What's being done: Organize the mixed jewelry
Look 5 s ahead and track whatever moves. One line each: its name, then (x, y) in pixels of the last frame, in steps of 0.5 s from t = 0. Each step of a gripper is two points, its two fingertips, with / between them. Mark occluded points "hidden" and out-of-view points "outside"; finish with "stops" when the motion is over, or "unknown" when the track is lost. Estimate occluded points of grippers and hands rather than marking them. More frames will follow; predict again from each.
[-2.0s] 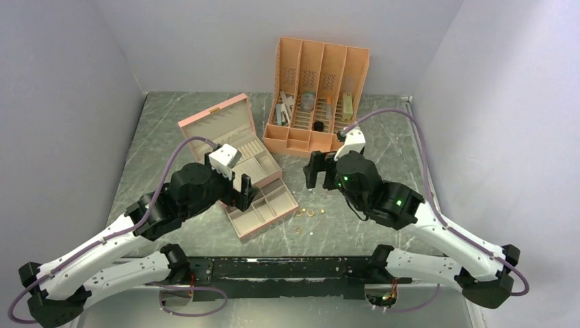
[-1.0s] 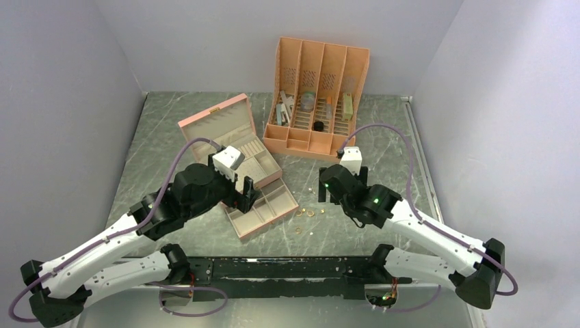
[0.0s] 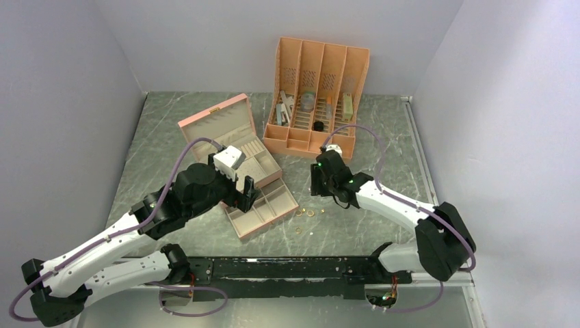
robot's right gripper: (312, 188)/(325, 187) (307, 190)/(317, 189) (305, 187)/(312, 187) (306, 188)/(311, 188) (308, 189)/(311, 188) (303, 180)/(306, 180) (287, 190)/(290, 189) (272, 206)/(275, 205) (268, 214)/(271, 212) (264, 208)/(267, 206) (268, 203)/(271, 202)

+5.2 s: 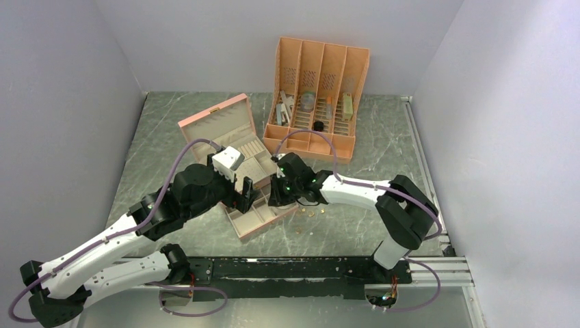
robot's right gripper: (270, 204)/(273, 203) (273, 202)/(276, 201) (272, 201)/(279, 200) (273, 201)/(280, 200) (274, 202)/(279, 201) (271, 201)/(282, 200) (269, 200)/(283, 199) (267, 200)/(283, 198) (274, 196)/(274, 196) (273, 201)/(273, 201) (273, 204)/(273, 204)

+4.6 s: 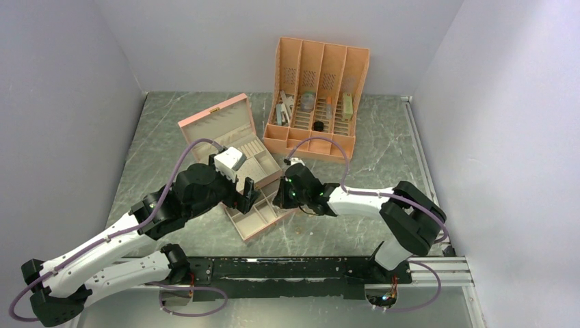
robot's right gripper: (274, 202)/(274, 202) (273, 204)/(273, 204) (277, 195)/(278, 195) (301, 192)/(309, 192) (315, 205)/(323, 206) (319, 206)/(325, 209) (322, 208)/(326, 210) (323, 209)/(325, 210) (324, 210)/(324, 210) (321, 206)/(321, 206) (303, 197)/(303, 197)

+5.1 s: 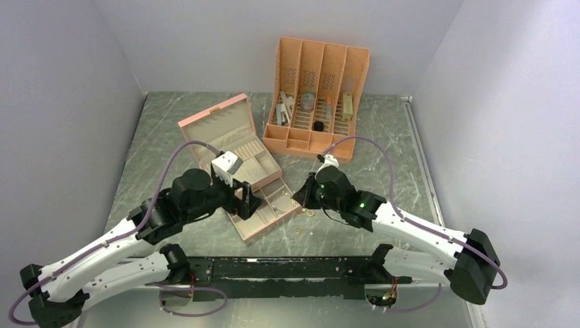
robot's left gripper: (243, 184)/(263, 199) (254, 193)/(269, 209) (267, 195)/(274, 212) (270, 194)/(272, 208) (272, 196)/(274, 208) (273, 198)/(274, 208) (274, 201)/(274, 207) (274, 203)/(274, 204) (273, 202)/(273, 203) (261, 178)/(261, 178) (244, 170)/(245, 170)
robot's right gripper: (294, 196)/(294, 196) (273, 199)/(273, 199) (272, 197)/(272, 197) (274, 202)/(274, 202) (275, 200)/(275, 200) (275, 200)/(275, 200) (274, 200)/(274, 200) (275, 200)/(275, 200) (277, 201)/(277, 198) (294, 182)/(301, 182) (296, 186)/(305, 186)

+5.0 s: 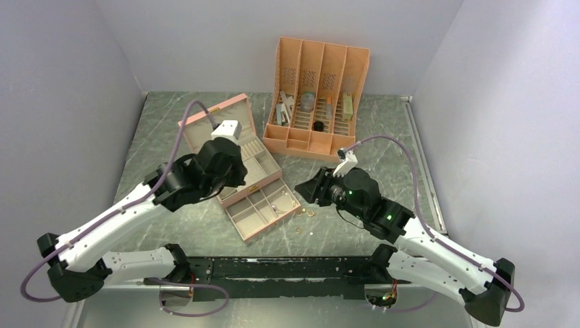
robot's left gripper: (244, 171)/(245, 171) (236, 173)/(237, 173) (236, 178)/(236, 178) stops

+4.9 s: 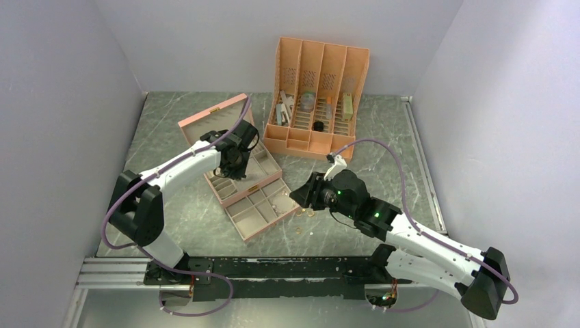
robot's left gripper: (236, 179)/(237, 180) (237, 180)/(238, 180) (238, 180)/(239, 180) (237, 180)/(240, 181) (234, 178)/(243, 181) (234, 165)/(248, 169) (238, 169)/(255, 176) stops
robot's right gripper: (291, 194)/(299, 194) (291, 194)/(299, 194) (291, 195)/(299, 195) (291, 195)/(299, 195) (291, 196)/(299, 196) (296, 206)/(305, 205) (304, 202)/(311, 201) (305, 206)/(310, 205) (304, 207)/(308, 207) stops

